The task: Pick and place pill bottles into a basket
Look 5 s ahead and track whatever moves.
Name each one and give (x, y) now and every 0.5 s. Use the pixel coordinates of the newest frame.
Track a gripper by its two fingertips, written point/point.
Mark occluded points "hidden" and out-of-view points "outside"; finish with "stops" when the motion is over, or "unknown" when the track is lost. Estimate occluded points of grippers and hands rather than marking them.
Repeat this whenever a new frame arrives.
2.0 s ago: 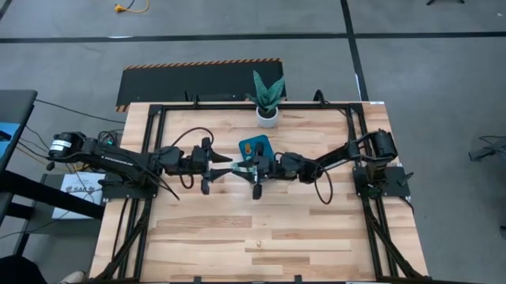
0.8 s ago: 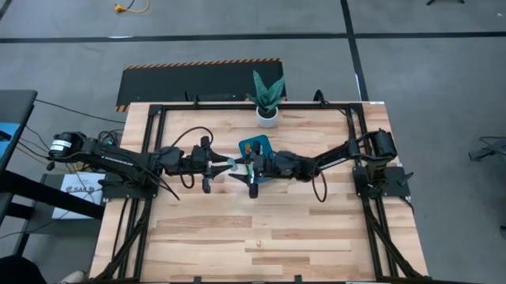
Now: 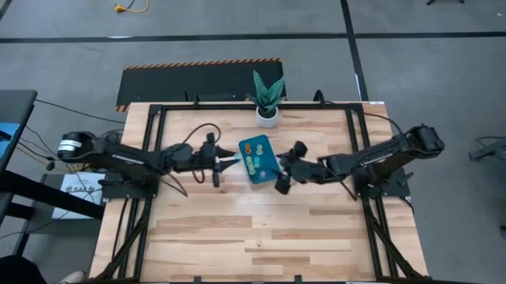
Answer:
light blue pill bottle: (237, 157) (265, 159) (269, 158) (269, 159) (268, 160) (269, 160) (270, 161) (270, 165) (270, 170) stops
robot's left gripper: (237, 154)/(238, 158) (268, 155)/(269, 159) (272, 154)/(273, 157) (271, 154)/(272, 158) (269, 156)/(271, 159) (271, 157)/(273, 160) (271, 155)/(272, 159) (270, 155)/(272, 160) (271, 151)/(273, 156) (235, 136)/(236, 143) (196, 151)/(198, 158)
robot's right gripper: (270, 168)/(275, 156) (291, 175)/(299, 165) (301, 185)/(308, 175) (301, 182)/(309, 173) (301, 180)/(309, 171) (301, 179)/(309, 170) (301, 179)/(309, 170) (301, 179)/(309, 170) (301, 179)/(309, 170) (290, 200)/(294, 187) (276, 232)/(278, 217)

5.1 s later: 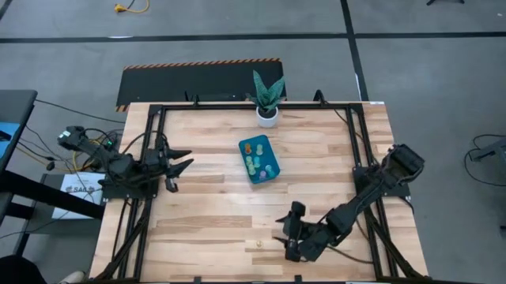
pale yellow pill bottle: (259, 243) (259, 243) (259, 243) (259, 242) (259, 241) (259, 230) (258, 182) (263, 152) (266, 150) (266, 153) (266, 156)
robot's left gripper: (193, 152)/(194, 158) (188, 162)/(189, 168) (189, 177)/(189, 184) stops
robot's right gripper: (274, 236)/(276, 221) (268, 248)/(270, 233) (267, 249)/(268, 235) (263, 250)/(265, 236) (256, 249)/(257, 236) (256, 239)/(257, 234) (254, 181)/(254, 175) (261, 150)/(263, 145) (263, 151)/(265, 147) (261, 156)/(263, 152) (261, 157)/(263, 151)

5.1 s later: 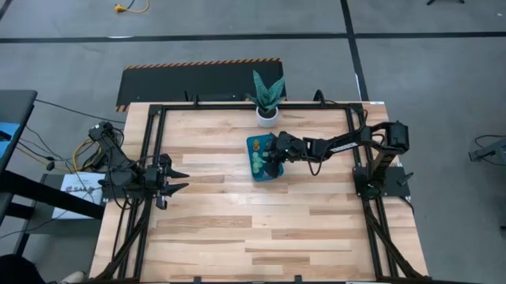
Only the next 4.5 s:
robot's right gripper: (261, 157)/(263, 151) (260, 160)/(262, 150) (297, 172)/(296, 161) (317, 181)/(313, 170) (322, 180)/(320, 170) (320, 177)/(318, 167) (320, 177)/(318, 167) (319, 178)/(317, 169) stops

